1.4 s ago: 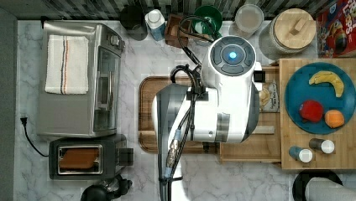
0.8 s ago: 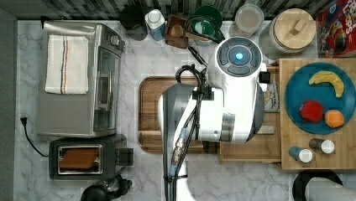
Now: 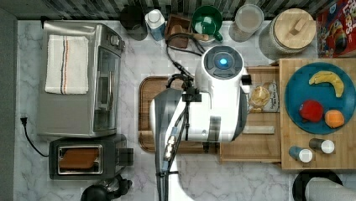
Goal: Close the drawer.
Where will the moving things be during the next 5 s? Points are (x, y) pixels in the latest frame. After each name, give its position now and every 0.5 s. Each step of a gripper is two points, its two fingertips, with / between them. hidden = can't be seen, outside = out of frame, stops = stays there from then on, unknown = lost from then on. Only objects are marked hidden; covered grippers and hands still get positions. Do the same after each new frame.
wooden drawer with black handle: (251, 114) (251, 114) (251, 114) (252, 114) (255, 114) (258, 114) (263, 114) (275, 114) (296, 114) (306, 114) (306, 114)
bag of chips: (255, 99) (255, 99) (255, 99) (256, 99) (259, 99) (262, 99) (266, 99) (279, 99) hidden hidden hidden
cream rectangular stick: (258, 130) (258, 130) (258, 130) (259, 130) (262, 130) (265, 129) (269, 129) (282, 129) hidden hidden hidden
gripper: (215, 108)/(195, 93) (187, 97)/(166, 89) (165, 98)/(159, 98) (182, 103)/(177, 103) (202, 113)/(197, 113) (210, 113)/(206, 113) (216, 107)/(212, 107) (228, 106)/(224, 107) (250, 105)/(246, 105) (265, 104)/(260, 105) (265, 104)/(260, 105)

